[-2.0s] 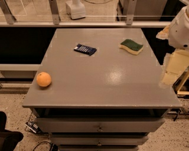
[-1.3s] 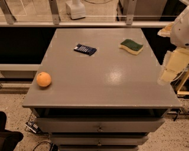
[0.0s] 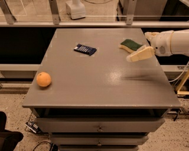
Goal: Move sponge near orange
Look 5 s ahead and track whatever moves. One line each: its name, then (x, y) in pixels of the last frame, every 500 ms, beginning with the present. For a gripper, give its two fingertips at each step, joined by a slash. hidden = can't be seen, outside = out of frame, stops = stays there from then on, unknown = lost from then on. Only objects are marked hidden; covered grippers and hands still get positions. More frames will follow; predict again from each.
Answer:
green and yellow sponge: (131, 47) (131, 47) (131, 47) (131, 47) (131, 47) (131, 47) (131, 47) (131, 47) (128, 48) stops
white robot gripper with yellow fingers: (128, 59)/(146, 35) (125, 60)/(143, 40) (125, 61)/(143, 42) (127, 60)/(144, 42) (129, 58)/(146, 40) (130, 55)/(148, 37) (129, 54)/(146, 36) (125, 54)/(140, 38) (123, 51)/(131, 41) (123, 49)/(129, 42) (123, 49)/(129, 42)

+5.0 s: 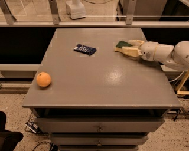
green and yellow sponge: (126, 48) (126, 48) (126, 48) (126, 48) (126, 48) (126, 48) (126, 48) (123, 44) (121, 39) (120, 37) (116, 45)
white robot gripper with yellow fingers: (123, 49)/(129, 42) (123, 49)/(129, 42) (123, 49)/(129, 42) (123, 49)/(129, 42) (123, 49)/(129, 42) (122, 49)/(128, 42) (122, 49)/(128, 42) (119, 45)/(125, 37) (117, 40)/(123, 32) (116, 38)/(122, 28) (112, 46)/(118, 35)

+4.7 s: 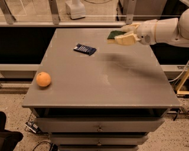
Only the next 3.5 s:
green and yellow sponge: (119, 38) (114, 48) (106, 60) (96, 69) (87, 73) (78, 75) (74, 76) (73, 77)
white robot gripper with yellow fingers: (115, 38)/(122, 29) (110, 50)/(117, 38) (101, 62)/(108, 50) (91, 73)/(98, 59) (82, 77)/(89, 63) (72, 79)/(79, 64) (69, 80)/(75, 64) (67, 81)/(73, 65)

